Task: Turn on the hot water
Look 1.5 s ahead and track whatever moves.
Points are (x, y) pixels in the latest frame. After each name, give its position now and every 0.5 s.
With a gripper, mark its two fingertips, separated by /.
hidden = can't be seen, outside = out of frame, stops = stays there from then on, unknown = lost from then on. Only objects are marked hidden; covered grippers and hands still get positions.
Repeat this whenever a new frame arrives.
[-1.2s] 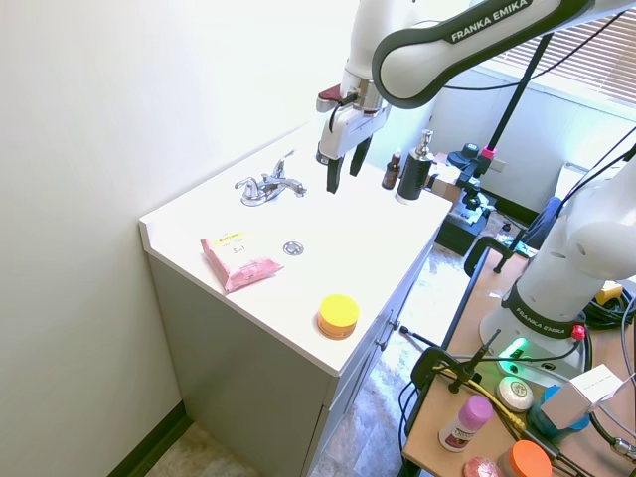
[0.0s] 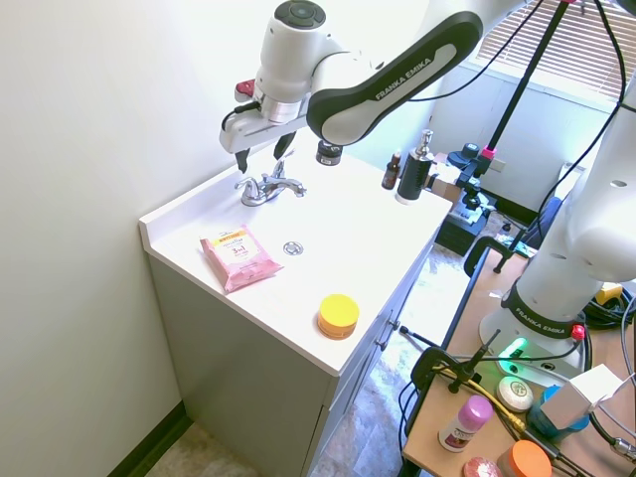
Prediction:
robot gripper: (244, 172)/(277, 159) (237, 181)/(269, 166) (248, 186)/(278, 168) (261, 188)/(290, 169)

